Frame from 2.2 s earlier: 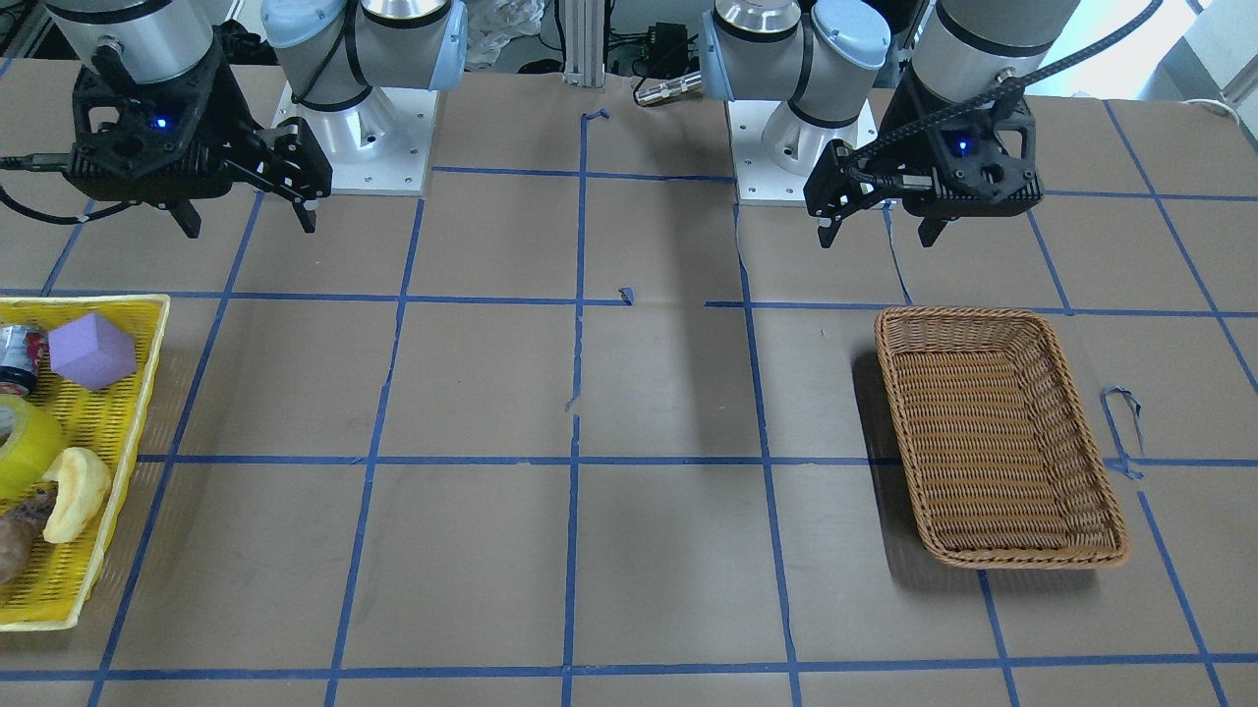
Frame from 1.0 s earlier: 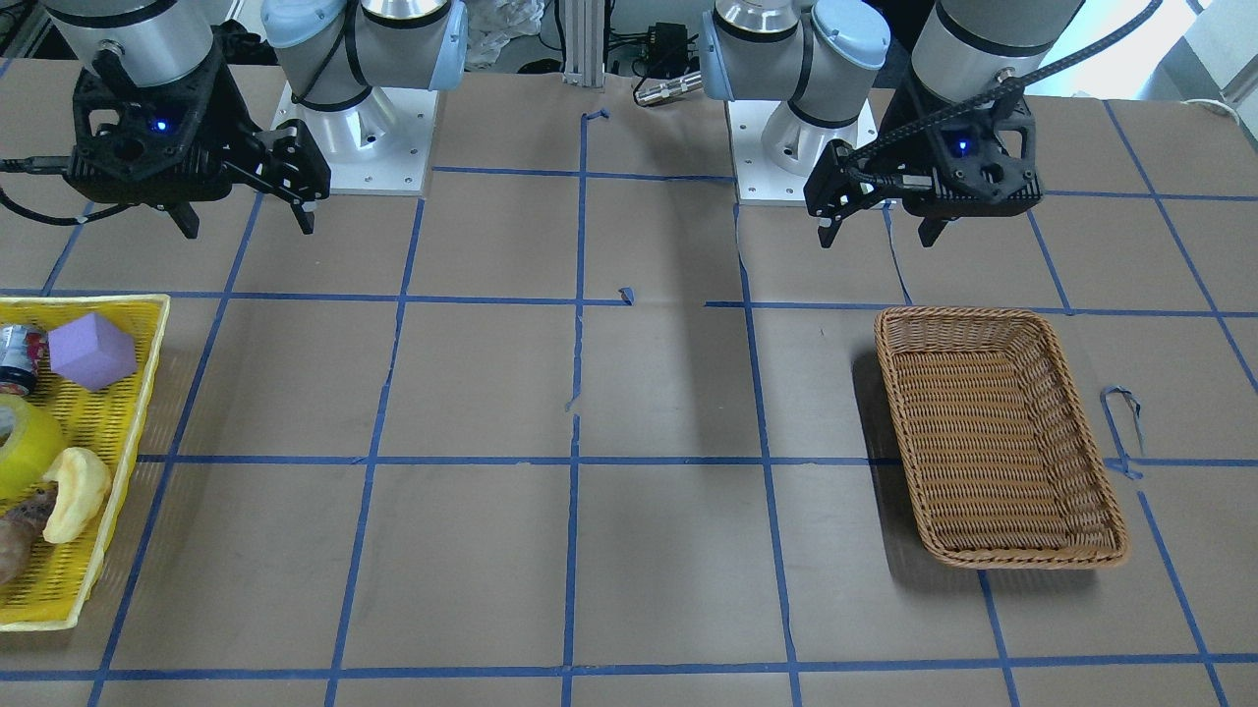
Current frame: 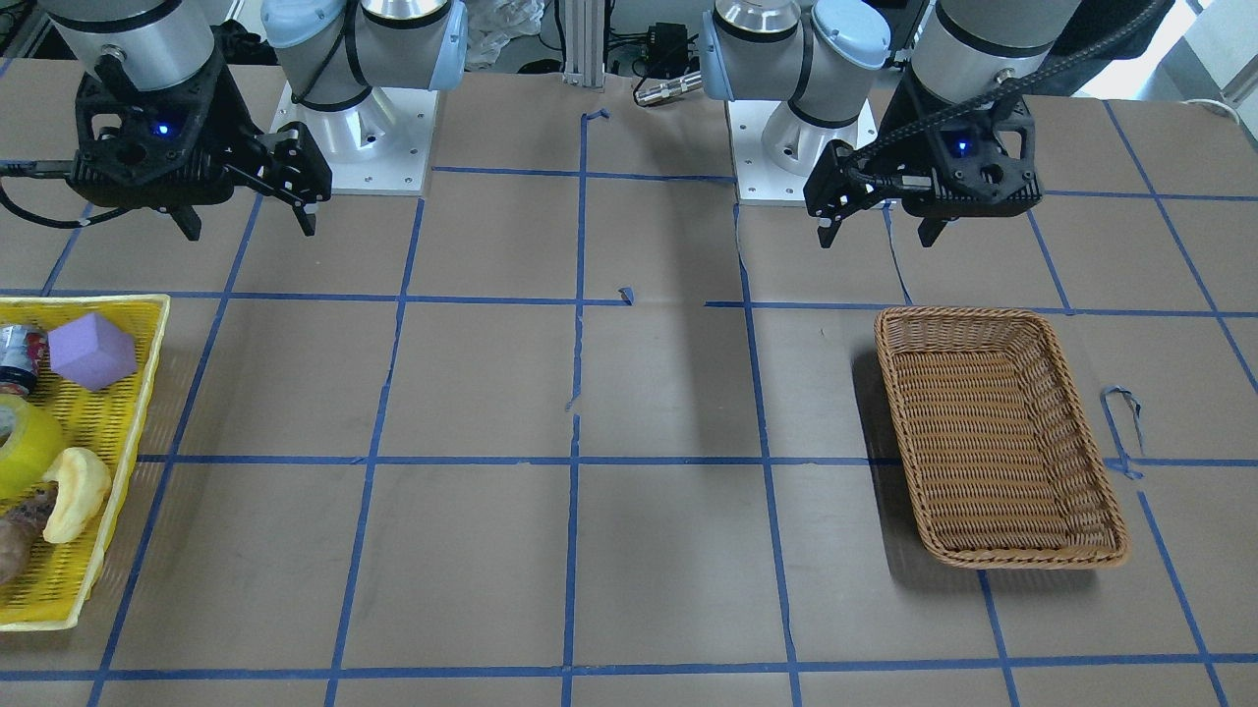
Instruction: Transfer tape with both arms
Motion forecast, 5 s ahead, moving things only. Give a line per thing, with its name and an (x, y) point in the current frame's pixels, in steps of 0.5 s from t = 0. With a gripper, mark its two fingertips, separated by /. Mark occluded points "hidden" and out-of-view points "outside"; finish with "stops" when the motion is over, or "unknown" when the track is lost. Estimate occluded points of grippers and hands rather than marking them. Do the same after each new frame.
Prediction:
yellow tape roll: (16, 446) (16, 446) (16, 446) (16, 446) (16, 446) (16, 446) (16, 446) (16, 446) (11, 431) (42, 417) (154, 406)
robot's right gripper: (308, 228)/(203, 233) (307, 230)/(202, 234) (303, 234)/(199, 237) (220, 281)/(118, 279) (54, 369)/outside (27, 418)/outside (40, 438)/outside (61, 439)/(5, 428) (41, 433)/(25, 430) (39, 402)/(20, 400) (281, 408)/(261, 407)

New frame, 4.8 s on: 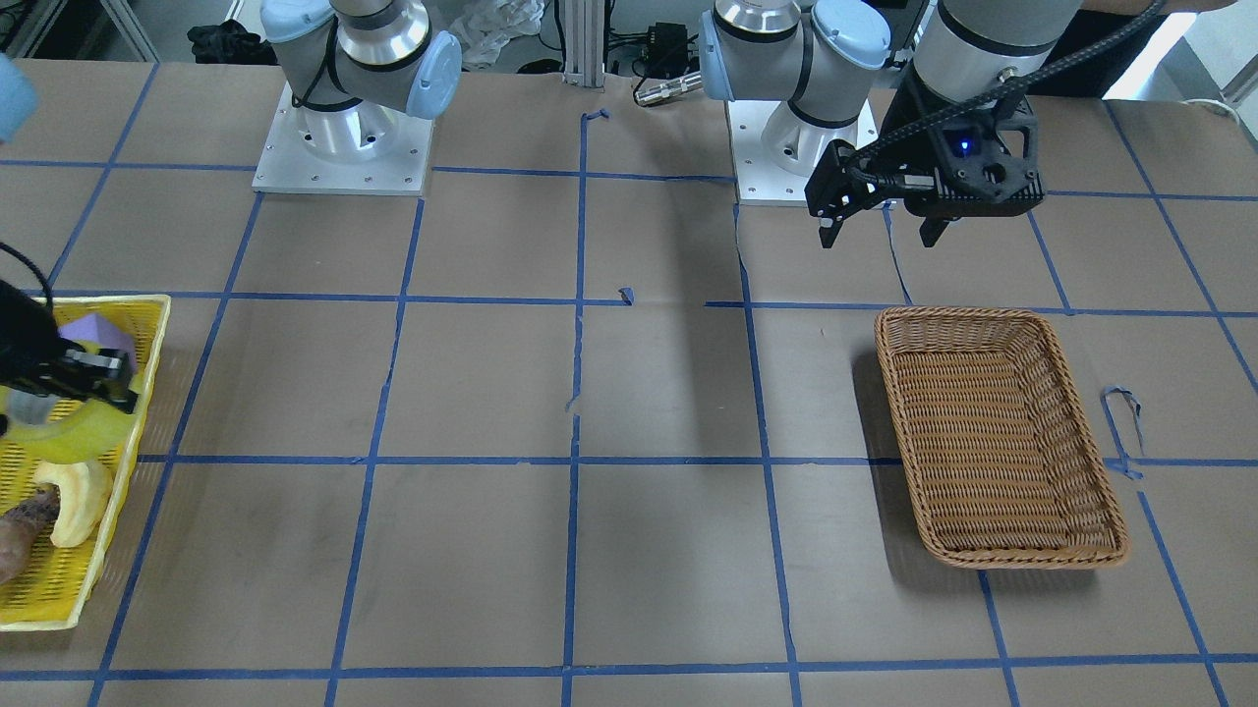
yellow tape roll: (73, 412) (247, 398) (420, 384) (564, 374) (580, 379) stops
robot's left gripper: (920, 241)/(828, 242) (920, 241)/(828, 242) (914, 245)/(823, 245) (914, 251)/(823, 251) (914, 252)/(823, 251) (909, 259)/(819, 259) (826, 340)/(744, 349) (690, 380)/(618, 397) (643, 348)/(577, 362) (634, 345)/(583, 356) (619, 360)/(605, 363)
robot's right gripper: (137, 403)/(117, 402) (435, 412)/(416, 411) (581, 384)/(564, 383) (613, 367)/(597, 367) (633, 368)/(597, 368) (606, 381)/(532, 380) (465, 370)/(379, 378) (387, 319)/(295, 328) (375, 275)/(279, 284) stops

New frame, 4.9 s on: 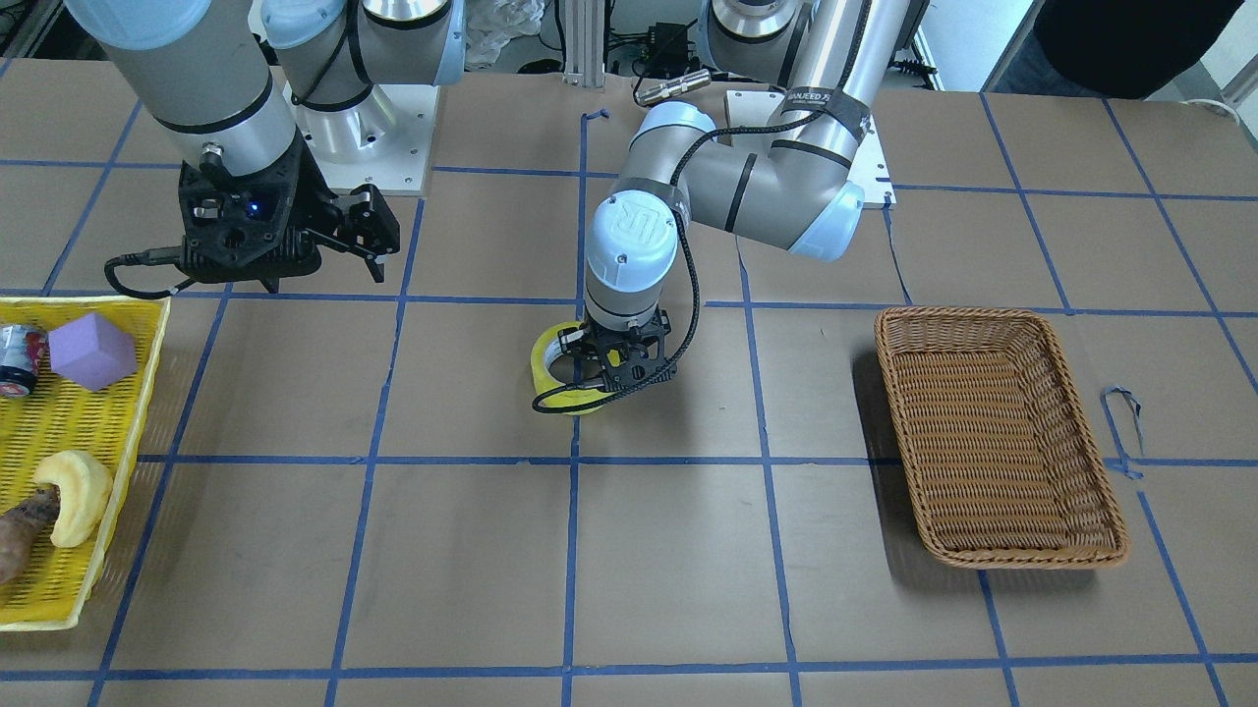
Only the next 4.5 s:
yellow tape roll: (572, 367) (612, 413) (774, 418) (952, 418) (975, 425) (976, 430) stops
robot's left gripper: (618, 356)/(603, 359) (678, 409)/(661, 412) (864, 439)/(846, 438) (1014, 428)/(996, 424) (1033, 432)/(1016, 428) (1042, 434)/(1001, 425) (1040, 418)/(956, 411) (916, 342)/(820, 345) (841, 289)/(746, 284) (835, 282)/(740, 275)
robot's right gripper: (377, 274)/(281, 283) (376, 270)/(281, 279) (378, 263)/(282, 273) (378, 259)/(283, 268) (379, 262)/(285, 270) (378, 261)/(283, 270) (370, 263)/(273, 270) (354, 256)/(253, 261) stops

